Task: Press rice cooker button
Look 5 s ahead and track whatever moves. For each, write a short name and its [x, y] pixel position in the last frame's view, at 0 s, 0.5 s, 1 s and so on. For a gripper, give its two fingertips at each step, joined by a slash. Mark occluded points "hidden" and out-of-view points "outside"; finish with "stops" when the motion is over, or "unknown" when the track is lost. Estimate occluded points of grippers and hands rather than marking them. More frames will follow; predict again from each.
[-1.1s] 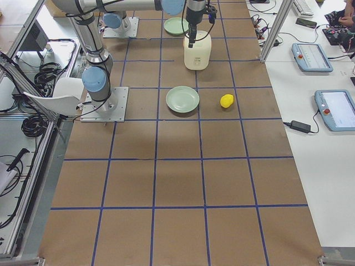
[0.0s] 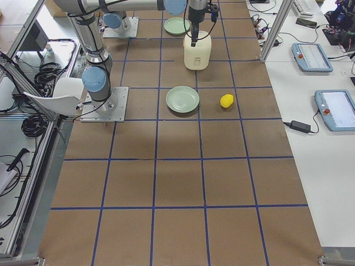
robot gripper: [192, 47]/[194, 46] [196, 39]/[197, 39] [198, 39]/[199, 38] [200, 38]/[201, 38] [201, 38]/[202, 38] [201, 38]/[202, 38] [200, 42]/[201, 42] [200, 45]/[201, 44] [200, 45]/[201, 45] [200, 42]/[201, 41] [200, 35]/[201, 35]

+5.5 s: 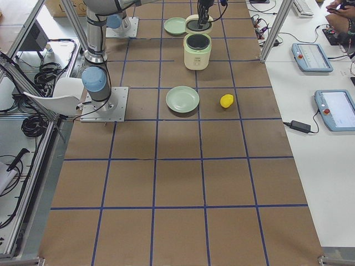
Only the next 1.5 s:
robot gripper: [200, 28]/[201, 28] [205, 31]/[206, 30] [204, 36]/[206, 36] [194, 46]/[195, 45]

